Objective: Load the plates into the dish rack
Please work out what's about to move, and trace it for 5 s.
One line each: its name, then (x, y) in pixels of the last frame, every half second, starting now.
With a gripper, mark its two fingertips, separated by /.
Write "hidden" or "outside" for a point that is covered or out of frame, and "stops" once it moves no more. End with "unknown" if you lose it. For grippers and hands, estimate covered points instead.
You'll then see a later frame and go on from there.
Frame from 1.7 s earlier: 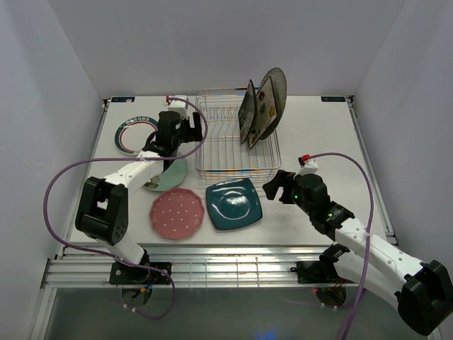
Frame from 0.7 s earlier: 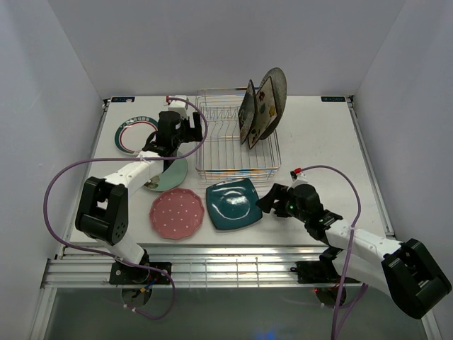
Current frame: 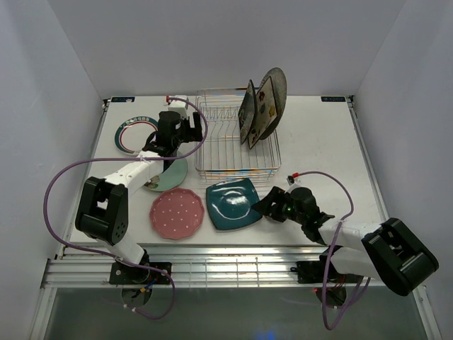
dark teal square plate: (234, 204) (232, 204) (232, 204) (237, 206) (238, 210) (243, 209) (246, 201) (248, 186) (244, 154) (245, 130) (238, 116)
robot's right gripper: (252, 206)/(262, 210) (252, 208)/(256, 210) (256, 207)/(256, 207) (259, 209)/(260, 209) (263, 213)/(263, 213) (267, 208)/(268, 208) (269, 201)/(269, 201) (271, 184)/(271, 184) (268, 154)/(268, 154) (266, 129)/(266, 129) (255, 115)/(256, 115)

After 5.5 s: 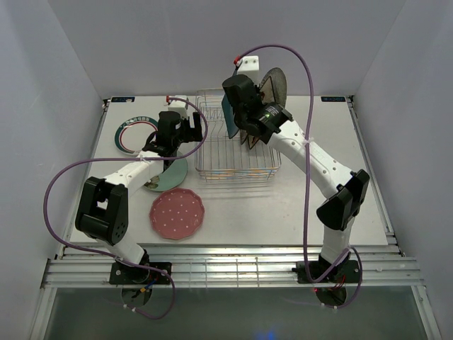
dark teal square plate: (233, 103) hidden hidden hidden hidden hidden (241, 110) stops
robot's right gripper: (247, 99)/(247, 99) (251, 96)/(251, 96) (248, 95)/(249, 95) (250, 97)/(250, 97) (249, 98)/(249, 98) (246, 101)/(246, 100) (246, 106)/(246, 106) (249, 108)/(250, 108) (247, 110)/(252, 110) (244, 112)/(252, 112) (243, 108)/(251, 108)

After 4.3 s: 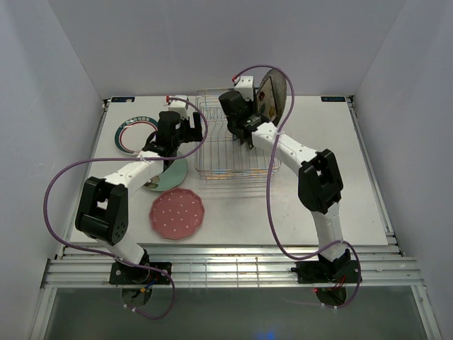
robot's right gripper: (244, 111)/(252, 111) (244, 111)/(252, 111) (240, 112)/(253, 112) (242, 130)/(257, 129) (236, 153)/(254, 151) (228, 173)/(245, 170) (212, 191)/(225, 187) (202, 202)/(214, 199) (202, 209)/(213, 208) (200, 210)/(211, 209) (197, 208)/(208, 207)

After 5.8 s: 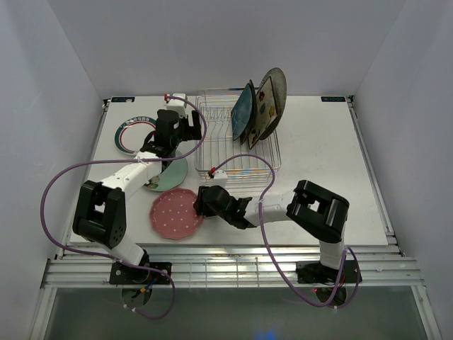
pink polka-dot plate: (177, 213) (176, 213) (176, 214) (180, 215) (185, 216) (189, 215) (193, 212) (192, 204) (192, 192) (196, 175) (200, 151)
robot's left gripper: (177, 124)/(199, 125) (177, 124)/(199, 125) (177, 124)/(199, 125) (177, 124)/(199, 125) (176, 124)/(198, 125) (171, 124)/(193, 123) (168, 125)/(189, 123) (168, 125)/(189, 123) (165, 125)/(187, 122) (155, 121)/(176, 116) (154, 121)/(175, 115)
robot's right gripper: (194, 205)/(204, 204) (195, 203)/(200, 203) (198, 202)/(198, 202) (204, 204)/(204, 204) (206, 203)/(206, 202) (210, 198)/(211, 198) (211, 192)/(211, 192) (210, 184)/(210, 184) (207, 172)/(208, 171) (216, 158)/(216, 157) (224, 135)/(225, 135)

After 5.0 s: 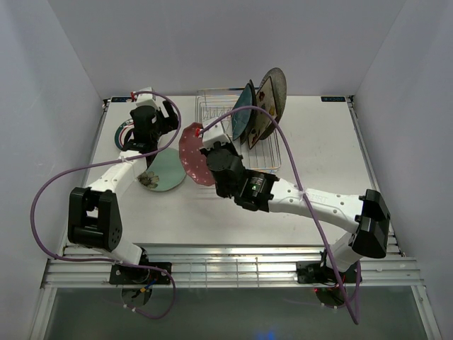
pink polka-dot plate: (199, 154) (218, 118) (233, 103) (238, 100) (240, 99) (241, 101) (242, 100) (240, 101) (241, 100) (239, 100) (237, 101)
robot's right gripper: (223, 137)/(224, 137) (236, 108)/(237, 108) (244, 94)/(245, 94) (246, 90)/(247, 90) (247, 87)/(247, 87) (248, 91)/(248, 91) (249, 89)/(249, 89) (247, 88)/(248, 88) (248, 88)/(248, 88) (245, 89)/(245, 88) (242, 89)/(242, 89)

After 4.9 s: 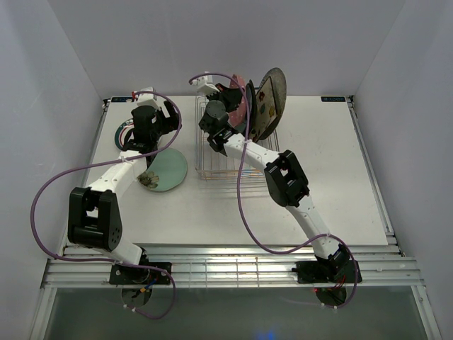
pink polka-dot plate: (237, 101) (236, 101) (236, 101) (236, 102) (233, 109) (231, 115) stops
robot's left gripper: (156, 120)/(177, 115) (156, 120)/(177, 115) (146, 120)/(167, 112) (137, 123)/(157, 113) (139, 122)/(159, 113) (138, 122)/(158, 113) (139, 122)/(158, 113) (139, 122)/(159, 113) (139, 122)/(159, 113) (141, 124)/(161, 116) (146, 123)/(166, 117)
robot's right gripper: (242, 89)/(242, 89) (241, 89)/(241, 89) (241, 89)/(241, 89) (240, 89)/(240, 89) (236, 91)/(237, 91) (232, 102)/(233, 101) (235, 101)/(237, 100) (232, 103)/(243, 98) (235, 97)/(250, 93) (248, 110)/(268, 107) (263, 149)/(282, 147)

